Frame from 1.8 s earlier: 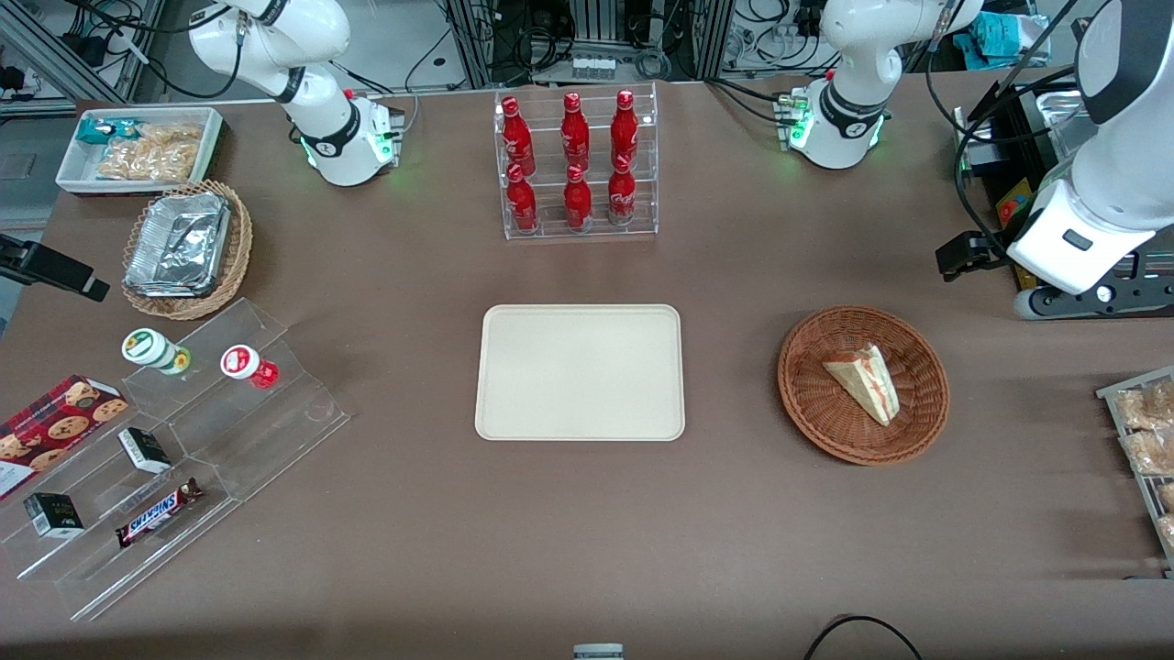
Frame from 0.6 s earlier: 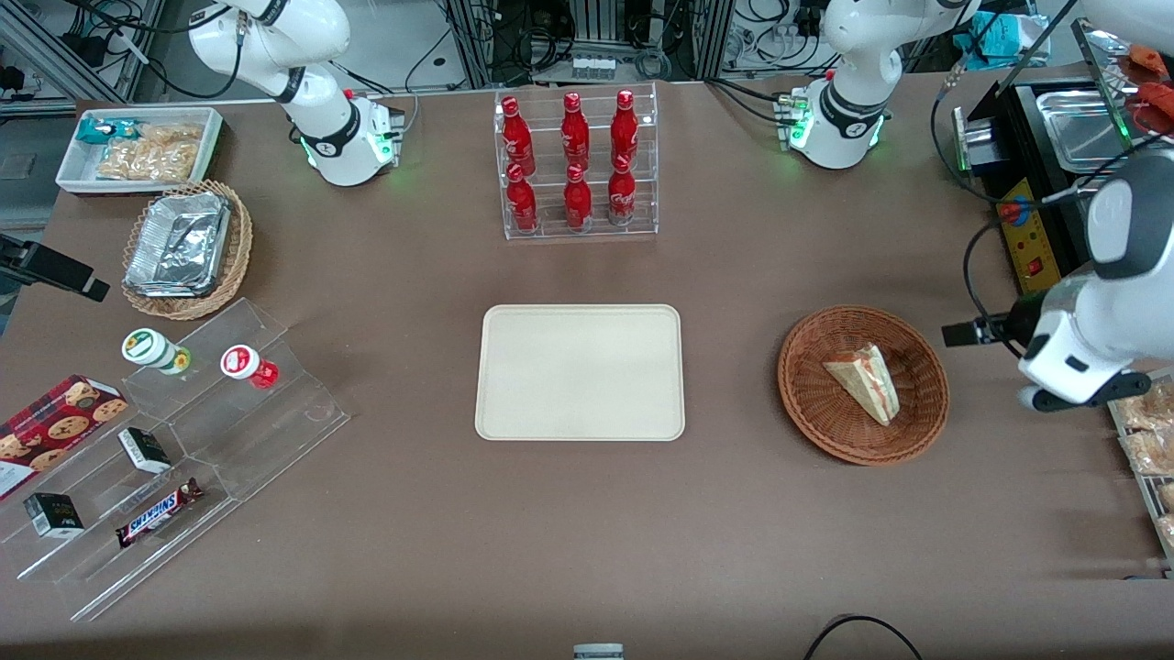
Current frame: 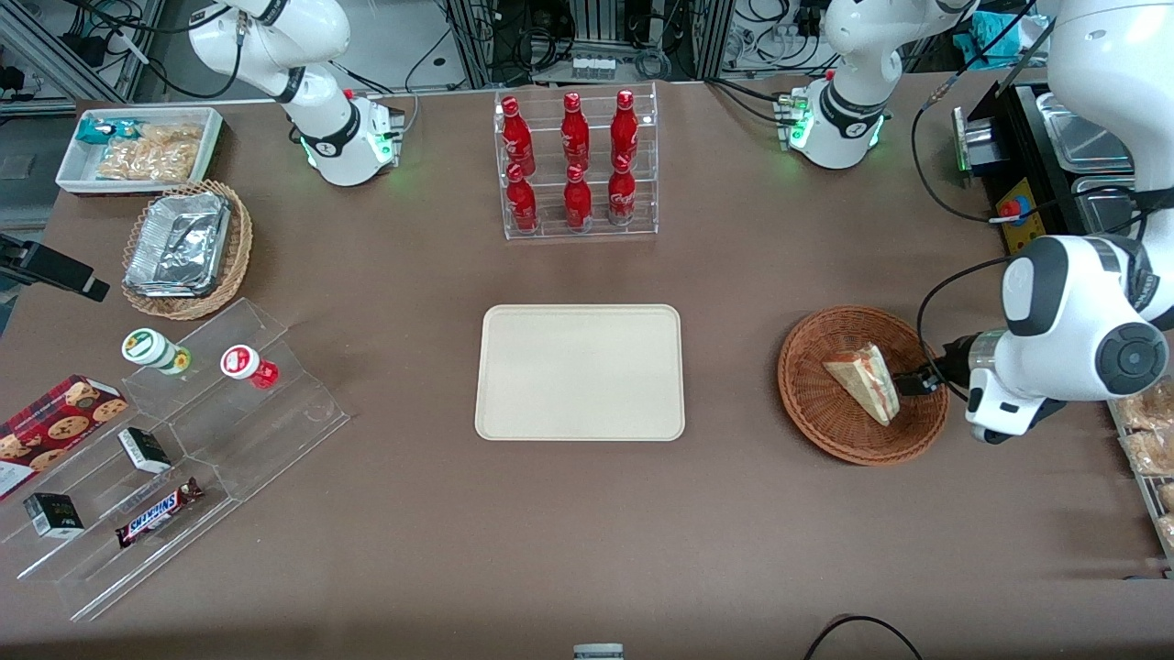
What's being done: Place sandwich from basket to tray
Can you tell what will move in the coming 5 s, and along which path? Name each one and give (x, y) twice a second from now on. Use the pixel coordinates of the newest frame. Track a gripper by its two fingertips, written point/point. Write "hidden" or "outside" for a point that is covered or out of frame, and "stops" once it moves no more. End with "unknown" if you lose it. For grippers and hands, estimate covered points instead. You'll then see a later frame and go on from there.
triangular sandwich: (866, 381) (866, 381) (866, 381) (866, 382) (865, 384) (825, 379) (726, 351) (646, 339) (610, 336) (594, 335) (592, 345)
gripper: (899, 377)/(945, 351) (875, 396)/(915, 367) (862, 396)/(902, 368) (845, 393)/(882, 367) (860, 390)/(872, 381) (824, 389)/(837, 383) (705, 344)/(721, 342) (631, 331)/(647, 329) (595, 330)/(612, 328) (588, 331)/(610, 329) (580, 342)/(606, 339)

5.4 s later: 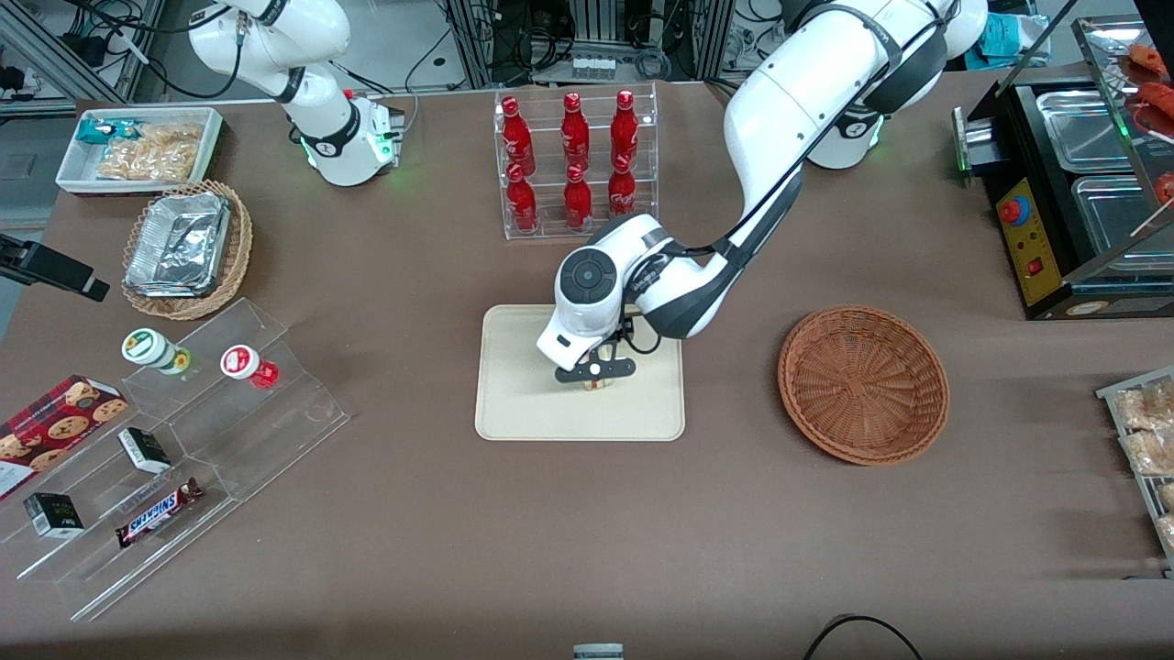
gripper: (570, 347)/(611, 342) (609, 376)/(662, 362) (764, 408)/(820, 386) (917, 389)/(982, 376) (928, 376)/(992, 367) (956, 326)/(1021, 315) (996, 291)/(1072, 285) (966, 255)/(1039, 244) (945, 251)/(1016, 234) stops

